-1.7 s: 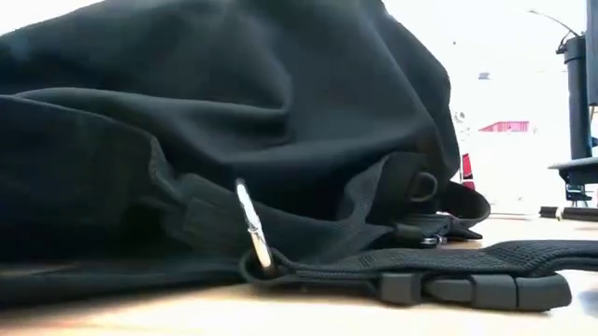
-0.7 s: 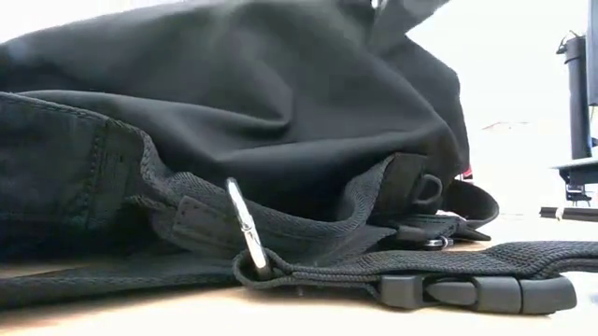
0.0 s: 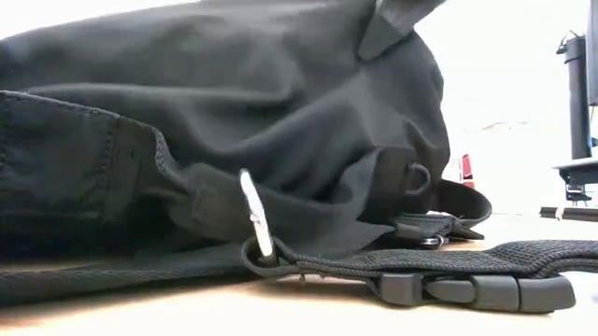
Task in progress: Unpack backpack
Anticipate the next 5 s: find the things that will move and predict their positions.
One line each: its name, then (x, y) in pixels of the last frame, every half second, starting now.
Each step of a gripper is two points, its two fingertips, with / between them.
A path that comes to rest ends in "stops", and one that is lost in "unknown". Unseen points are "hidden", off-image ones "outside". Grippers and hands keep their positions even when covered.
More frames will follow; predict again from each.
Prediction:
black backpack: (224, 142) (230, 142) (236, 142) (237, 142) (235, 142) (232, 142) (231, 144) (230, 147) (210, 126) (222, 138) (234, 149)
right gripper: (363, 59)/(357, 50) (394, 51)/(389, 43) (426, 42)/(421, 36) (435, 46)/(429, 40) (427, 57)/(422, 51) (420, 68)/(414, 61) (412, 68)/(406, 62) (404, 65)/(398, 60) outside outside outside

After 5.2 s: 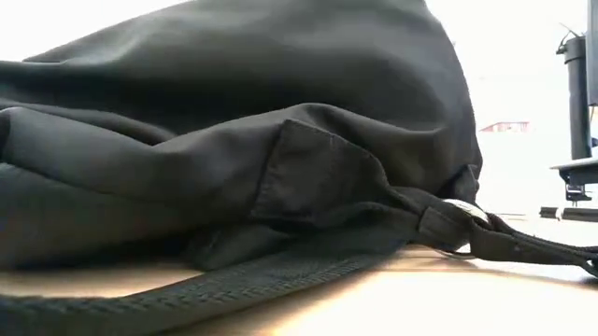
black backpack: (238, 154) (241, 156) (244, 157) (248, 159) (252, 161) (254, 159) (254, 163) (256, 164) (249, 164) (240, 163) (240, 166)
left gripper: outside outside (253, 61)/(260, 59) (243, 68)/(250, 66) (234, 75)/(240, 73) (235, 75)/(242, 73) (239, 78)/(246, 77) (242, 80)/(249, 78) outside outside outside
right gripper: outside outside outside outside (411, 73)/(381, 58) outside (425, 86)/(378, 75) (402, 101)/(384, 91) (385, 87)/(376, 79) (370, 65)/(365, 59) outside

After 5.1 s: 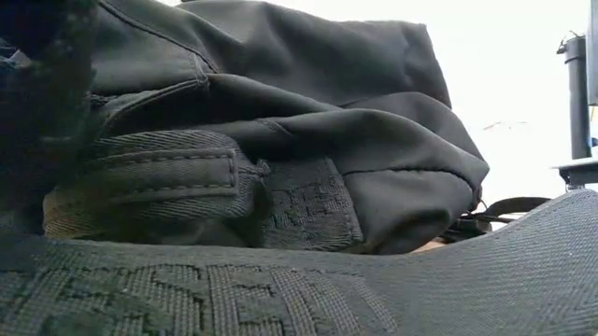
black backpack: (241, 166) (240, 169) (240, 171) (236, 172) (229, 171) (222, 170) (220, 166) (225, 168) stops
left gripper: outside outside outside (231, 69)/(237, 67) (223, 63)/(230, 61) (216, 57)/(223, 55) (201, 49)/(207, 47) (200, 59)/(207, 57) (208, 66)/(214, 64) (212, 70)/(219, 69) (214, 74)/(221, 72)
right gripper: outside outside outside (335, 116)/(306, 108) outside outside outside (455, 69)/(461, 68) (473, 143)/(486, 142) (484, 184)/(502, 180) (480, 195)/(492, 197)

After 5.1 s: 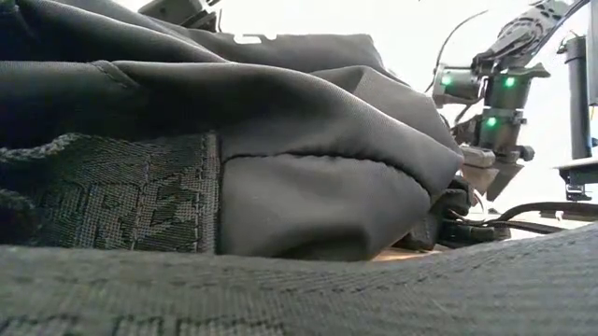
right gripper: (479, 197)/(491, 201) (475, 200)/(485, 203) (478, 197)/(500, 198) (482, 202)/(504, 204) (482, 207)/(499, 208) (485, 211)/(497, 212) (503, 211)/(513, 211) (514, 192)/(526, 197) (529, 215)/(536, 212) (525, 217)/(532, 215) (492, 211)/(497, 209)

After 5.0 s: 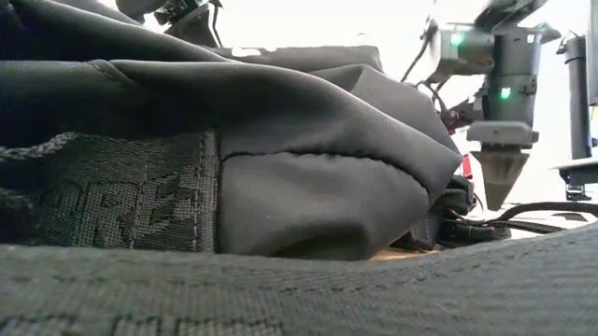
right gripper: (492, 211)/(497, 209) (477, 203)/(481, 201) (478, 200)/(483, 198) (482, 202)/(486, 200) (473, 197)/(480, 197) (474, 216)/(482, 214) (473, 216)/(481, 214) (471, 213)/(480, 211) (464, 199)/(473, 197) (466, 203)/(473, 201) (470, 208)/(477, 206)

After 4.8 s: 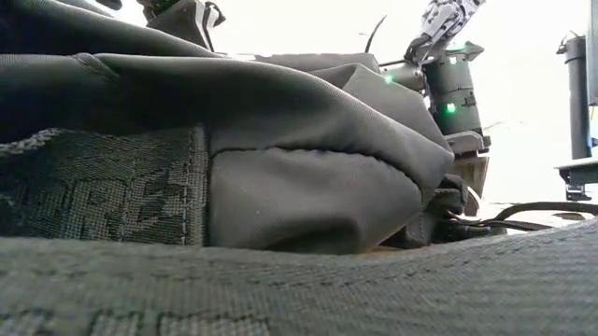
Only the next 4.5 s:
left gripper: (209, 76)/(216, 74) (208, 76)/(215, 74) (207, 75)/(214, 73) (206, 75)/(213, 73) (206, 75)/(213, 73) (206, 75)/(213, 73) (206, 75)/(213, 73) (206, 75)/(213, 73) (206, 75)/(213, 73) (234, 71)/(240, 69)
right gripper: (470, 211)/(477, 209) (469, 204)/(477, 203) (455, 203)/(462, 201) (463, 217)/(471, 216) (465, 217)/(473, 216) (469, 218)/(477, 216) (473, 219)/(481, 217) (478, 218)/(487, 217) (504, 218)/(513, 216) (542, 247)/(553, 245)

